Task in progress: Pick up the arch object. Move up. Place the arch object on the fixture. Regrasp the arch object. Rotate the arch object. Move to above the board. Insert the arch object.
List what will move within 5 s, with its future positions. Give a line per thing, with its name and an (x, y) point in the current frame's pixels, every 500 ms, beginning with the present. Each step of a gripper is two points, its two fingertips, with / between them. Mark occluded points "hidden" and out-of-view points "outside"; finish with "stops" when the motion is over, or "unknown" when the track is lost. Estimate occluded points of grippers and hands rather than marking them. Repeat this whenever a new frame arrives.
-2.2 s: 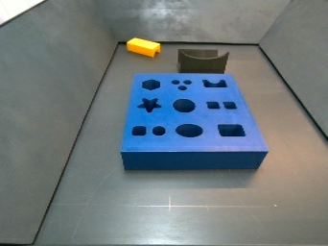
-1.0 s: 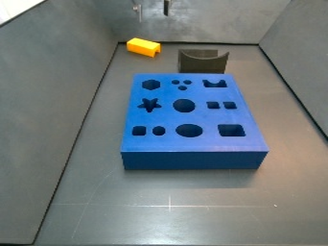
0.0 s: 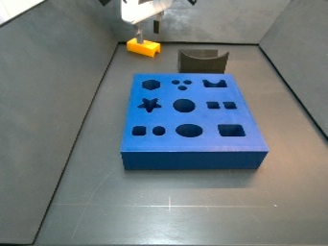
yellow arch block: (143, 47) (143, 47) (143, 47) (143, 47) (144, 47) (145, 48) (144, 47) (144, 41) (144, 30) (144, 21) (143, 9)
gripper: (157, 34)/(142, 43) (156, 39)/(142, 49) (155, 43)/(142, 53) (155, 46)/(142, 55) (152, 49)/(146, 53) (153, 49)/(147, 53) (152, 50)/(146, 54) (153, 42)/(146, 46) (153, 33)/(146, 37) (153, 23)/(147, 26) (153, 12)/(146, 15)

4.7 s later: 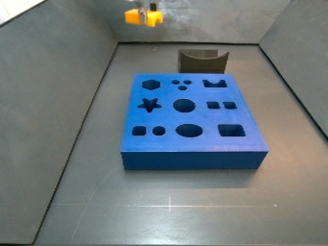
yellow arch block: (144, 17) (142, 4) (142, 0) (154, 0) (169, 4) (181, 6) (189, 3) (195, 4) (200, 6) (203, 11) (201, 30)
gripper: (153, 18)/(146, 22) (153, 7)/(145, 10) outside (165, 2)/(154, 5) (179, 8)/(165, 10) (190, 11)/(175, 11) (199, 7)/(183, 8) (205, 6)/(189, 7) (211, 6)/(195, 7) (215, 9)/(199, 10) (211, 30)/(196, 30)

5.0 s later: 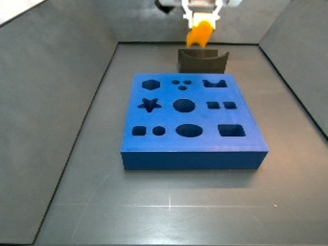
yellow arch block: (201, 30) (201, 49) (202, 52) (202, 54) stops
gripper: (211, 30)/(196, 30) (210, 50)/(197, 50) (221, 53)/(191, 53) (226, 36)/(193, 36) (230, 16)/(196, 16) outside (236, 2)/outside (233, 2)/outside outside outside outside

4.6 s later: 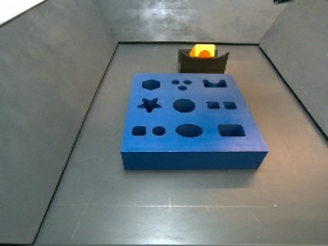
yellow arch block: (202, 56) (202, 56) (202, 56) (202, 56) (202, 56) (200, 54) (192, 37) (180, 17) (165, 0) hidden hidden
gripper: outside outside (221, 17)/(188, 16) (218, 34)/(187, 34) (216, 49)/(186, 50) (210, 55)/(193, 55) (200, 42)/(186, 42) (187, 21)/(173, 21) outside outside outside

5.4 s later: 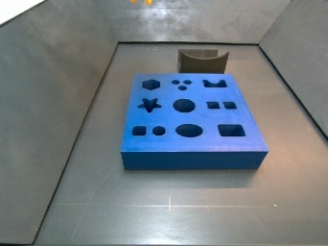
yellow arch block: (142, 0) (140, 0) (133, 0) (131, 0) (130, 0) (129, 0) (129, 0) (130, 0) (130, 0) (131, 0) (131, 6)

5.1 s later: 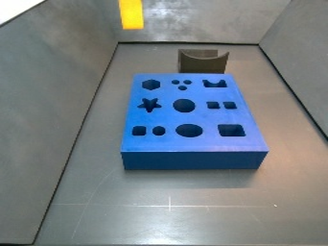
yellow arch block: (131, 7) (132, 21) (133, 34) (134, 46) (134, 54) stops
gripper: outside (125, 16)/(140, 15) (127, 31)/(141, 31) (128, 43)/(142, 43) (120, 39)/(152, 37) (117, 26)/(151, 23) (118, 29)/(149, 22) (120, 31)/(146, 21) (125, 32)/(141, 20) (131, 32)/(136, 19) (137, 32)/(131, 20)

